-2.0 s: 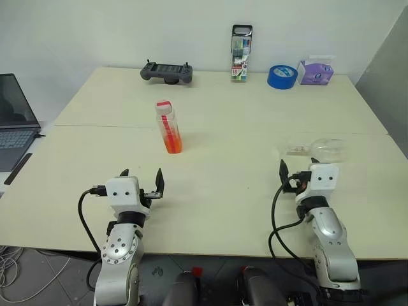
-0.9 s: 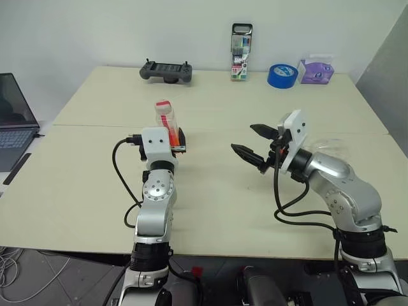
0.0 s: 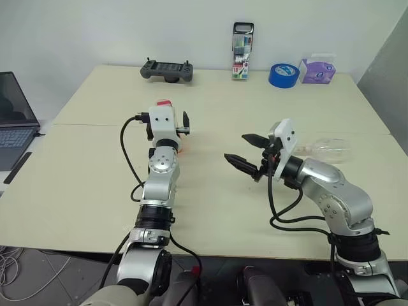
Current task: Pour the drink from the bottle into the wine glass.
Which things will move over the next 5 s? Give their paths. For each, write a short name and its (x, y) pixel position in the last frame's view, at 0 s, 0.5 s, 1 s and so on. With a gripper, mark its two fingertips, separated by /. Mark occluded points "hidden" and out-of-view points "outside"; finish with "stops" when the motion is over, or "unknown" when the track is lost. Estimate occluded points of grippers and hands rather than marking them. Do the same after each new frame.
clear plastic drink bottle: (169, 128) (181, 129) (197, 131) (219, 143) (226, 149) (234, 154) (246, 164) (244, 164) (239, 158) (235, 155) (235, 150)
white bottle cap with red stripe: (164, 106) (177, 107) (193, 108) (220, 120) (230, 128) (238, 131) (249, 137) (246, 137) (242, 133) (238, 130) (237, 128)
left gripper: (155, 112)/(185, 111) (170, 113)/(195, 114) (187, 114)/(209, 116) (215, 126)/(233, 133) (221, 136)/(239, 144) (231, 137)/(250, 148) (247, 142)/(264, 158) (247, 145)/(261, 160) (241, 139)/(256, 154) (237, 136)/(251, 151) (234, 133)/(249, 148)
right gripper: (224, 154)/(242, 136) (223, 139)/(243, 122) (222, 119)/(244, 104) (216, 115)/(239, 101) (216, 132)/(237, 119) (226, 134)/(237, 122) (238, 147)/(242, 127) (231, 148)/(239, 124) (222, 134)/(243, 112) (227, 133)/(250, 115) (228, 133)/(244, 122)

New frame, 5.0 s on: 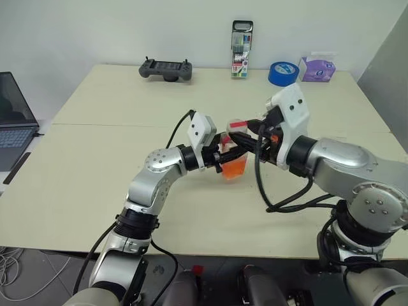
clear plastic drink bottle: (235, 150) (245, 156) (241, 154) (241, 153) (240, 153) (240, 153) (238, 150) (239, 149) (239, 148) (247, 153) (254, 158)
white bottle cap with red stripe: (237, 128) (252, 135) (246, 130) (246, 129) (246, 128) (246, 127) (243, 127) (243, 126) (244, 125) (253, 131) (262, 137)
left gripper: (234, 133)/(249, 148) (246, 138)/(264, 154) (242, 135)/(259, 150) (241, 134)/(259, 149) (241, 134)/(258, 148) (240, 133)/(257, 147) (238, 133)/(254, 147) (238, 131)/(255, 146) (238, 130)/(255, 144) (247, 135)/(264, 150) (257, 141)/(272, 157)
right gripper: (228, 133)/(244, 122) (249, 144)/(255, 125) (237, 154)/(249, 120) (234, 144)/(248, 114) (231, 135)/(247, 109) (232, 133)/(251, 109) (233, 133)/(255, 112) (233, 128)/(253, 113) (232, 123)/(251, 115) (240, 130)/(254, 121) (246, 144)/(255, 126)

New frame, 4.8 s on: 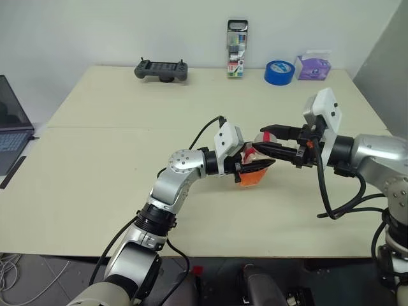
clear plastic drink bottle: (257, 161) (250, 153) (246, 147) (246, 143) (248, 145) (249, 146) (246, 146) (245, 145) stops
white bottle cap with red stripe: (266, 140) (255, 133) (250, 125) (249, 121) (252, 122) (254, 123) (251, 122) (249, 122) hidden hidden hidden
left gripper: (261, 144)/(276, 161) (251, 137)/(267, 152) (245, 130)/(263, 145) (244, 127)/(262, 142) (246, 129)/(264, 143) (247, 130)/(264, 144) (244, 130)/(262, 144) (242, 129)/(260, 143) (243, 129)/(261, 143) stops
right gripper: (252, 144)/(260, 129) (238, 145)/(248, 120) (229, 137)/(247, 111) (227, 123)/(251, 101) (229, 119)/(255, 102) (239, 127)/(263, 109) (242, 134)/(265, 114) (246, 120)/(268, 105) (267, 100)/(286, 89) (288, 79)/(304, 73) (321, 150)/(337, 148)

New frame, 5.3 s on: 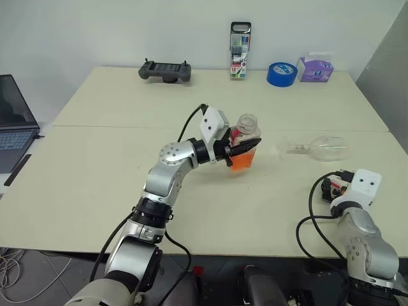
clear plastic drink bottle: (244, 143) (233, 134) (162, 115) (139, 122) (139, 127) (138, 128) (136, 129) (136, 129) (136, 129) (134, 130) (129, 132)
clear wine glass: (316, 150) (316, 150) (316, 150) (316, 150) (316, 150) (316, 150) (316, 150) (316, 150) (315, 149) (307, 135) (282, 112)
left gripper: (243, 126)/(261, 139) (230, 119)/(248, 128) (153, 99)/(172, 102) (126, 105)/(151, 107) (138, 118)/(170, 123) (176, 138)/(201, 149) (214, 157)/(232, 175) (228, 156)/(244, 179) (229, 155)/(245, 178) (220, 154)/(237, 176) (197, 155)/(215, 174)
right gripper: (326, 185)/(343, 184) (296, 140)/(328, 132) (215, 149)/(232, 122) (203, 153)/(217, 127) (219, 152)/(232, 134) (256, 147)/(268, 151) (294, 143)/(303, 168) (300, 142)/(298, 164) (299, 138)/(296, 158) (290, 129)/(289, 146) (266, 119)/(267, 133)

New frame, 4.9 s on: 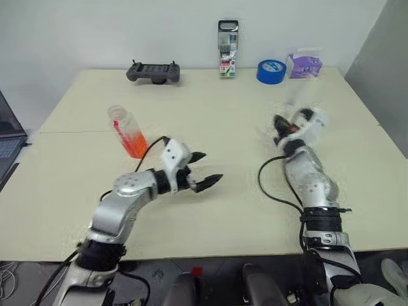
clear plastic drink bottle: (128, 132) (132, 130) (133, 129) (133, 129) (133, 129) (133, 129) (133, 129) (133, 129) (133, 129) (133, 128) (150, 115)
clear wine glass: (294, 108) (232, 127) (221, 133) stops
left gripper: (206, 154)/(223, 175) (162, 156)/(184, 172) (158, 156)/(181, 170) (149, 153)/(171, 164) (113, 156)/(140, 160) (113, 144)/(140, 149) (113, 133)/(141, 138) (110, 124)/(138, 129) (115, 115)/(146, 119) (124, 114)/(145, 117) (146, 106)/(161, 103)
right gripper: (276, 115)/(276, 132) (225, 135)/(232, 137) (214, 142)/(225, 142) (211, 154)/(233, 146) (247, 154)/(268, 136) (238, 139)/(258, 119) (228, 124)/(248, 102) (221, 112)/(240, 89) (218, 114)/(238, 91) (221, 112)/(240, 90) (233, 125)/(254, 102)

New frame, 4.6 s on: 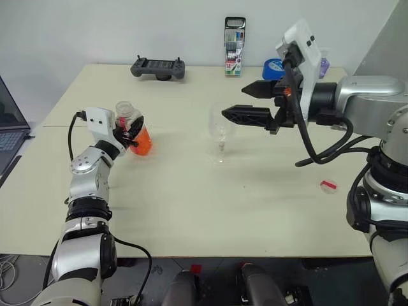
clear plastic drink bottle: (134, 128) (154, 111) (174, 94) (193, 78) (197, 77) (201, 75) (200, 74) (198, 74) (185, 73) (160, 89) (132, 115)
left gripper: (124, 114)/(143, 116) (152, 103)/(166, 100) (179, 93)/(189, 83) (204, 82)/(210, 69) (208, 81)/(216, 68) (211, 79)/(222, 67) (209, 79)/(221, 66) (208, 78)/(219, 67) (185, 70)/(202, 67) (152, 79)/(175, 80) (119, 102)/(149, 104)
right gripper: (221, 112)/(241, 90) (236, 128)/(257, 105) (250, 144)/(272, 121) (261, 156)/(285, 133) (261, 153)/(286, 130) (261, 149)/(286, 127) (261, 148)/(286, 125) (258, 148)/(283, 125) (247, 133)/(272, 108) (222, 128)/(246, 103) (191, 137)/(214, 115)

